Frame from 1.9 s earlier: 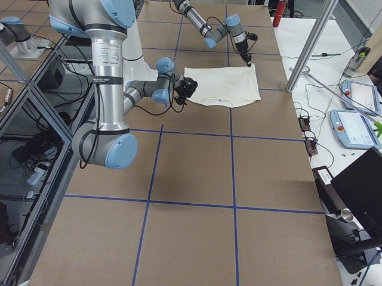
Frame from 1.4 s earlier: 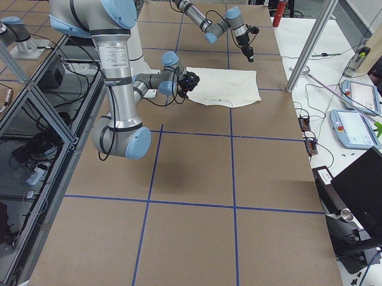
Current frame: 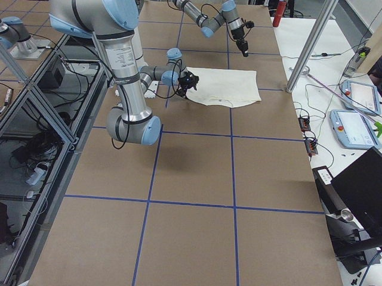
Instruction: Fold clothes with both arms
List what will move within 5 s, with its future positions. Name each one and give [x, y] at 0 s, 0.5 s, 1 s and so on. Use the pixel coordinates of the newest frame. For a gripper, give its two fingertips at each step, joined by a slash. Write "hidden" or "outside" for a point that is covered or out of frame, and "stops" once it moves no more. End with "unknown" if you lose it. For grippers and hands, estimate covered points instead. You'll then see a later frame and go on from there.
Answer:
cream shirt: [223, 87] [223, 87] [223, 87] [223, 87] [223, 88] [223, 88] [222, 88] [222, 88] [221, 88] [217, 89] [212, 90]
robot's left gripper: [245, 57]/[247, 57] [244, 56]/[246, 56] [244, 56]/[246, 56] [243, 56]/[245, 56] [224, 60]/[226, 60] [199, 64]/[201, 65] [186, 69]/[189, 71] [185, 71]/[187, 72] [185, 71]/[185, 71] [180, 60]/[180, 60] [195, 55]/[195, 55]
robot's right gripper: [195, 91]/[187, 99] [193, 93]/[186, 99] [190, 95]/[187, 98] [190, 94]/[189, 94] [188, 92]/[188, 92] [188, 93]/[188, 93] [188, 93]/[188, 93] [188, 93]/[188, 93] [187, 91]/[187, 92] [176, 82]/[175, 83] [186, 77]/[186, 78]

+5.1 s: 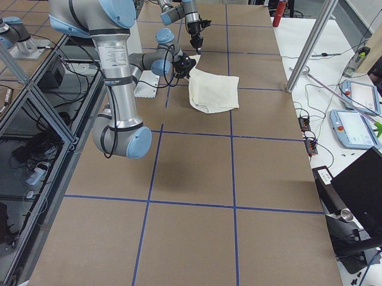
cream shirt: [211, 90] [216, 92] [220, 94] [222, 95] [223, 95] stops
robot's left gripper: [198, 55]/[198, 55] [222, 60]/[222, 60] [227, 66]/[228, 66] [229, 69]/[229, 69] [235, 70]/[235, 70] [236, 62]/[237, 62] [225, 71]/[225, 71] [215, 76]/[215, 76] [206, 76]/[206, 76] [200, 75]/[200, 75] [203, 73]/[203, 73]
robot's right gripper: [189, 78]/[188, 78] [211, 82]/[210, 82] [224, 86]/[223, 86] [231, 91]/[230, 91] [235, 94]/[235, 95] [237, 96]/[237, 97] [237, 96]/[237, 97] [237, 96]/[237, 96] [237, 96]/[237, 97] stops

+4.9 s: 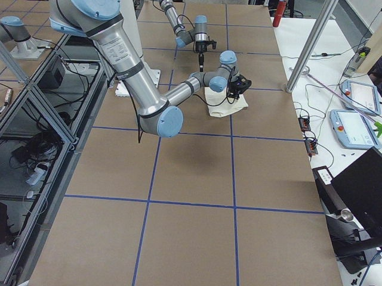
robot's left gripper: [202, 73]/[202, 73] [210, 77]/[210, 77] [213, 82]/[213, 82] [215, 81]/[215, 81] [218, 73]/[218, 73] [229, 55]/[229, 55] [240, 28]/[240, 28] [248, 7]/[248, 7] outside outside outside
robot's right gripper: [238, 99]/[237, 99] [251, 101]/[247, 107] [256, 98]/[249, 109] [256, 97]/[249, 109] [257, 96]/[250, 108] [260, 108]/[253, 121] [260, 134]/[257, 149] [258, 150]/[257, 168] [253, 157]/[253, 177] [239, 160]/[241, 180] [233, 160]/[234, 179]

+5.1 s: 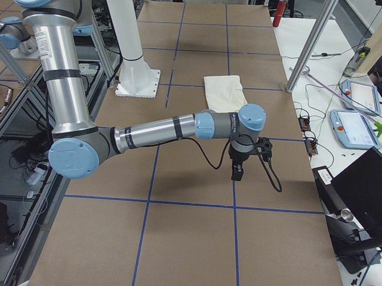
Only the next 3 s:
robot's right gripper: [232, 159]/[234, 179] [232, 159]/[233, 178] [231, 160]/[233, 179] [220, 164]/[223, 183] [212, 171]/[215, 190] [218, 165]/[222, 184] [221, 162]/[226, 180]

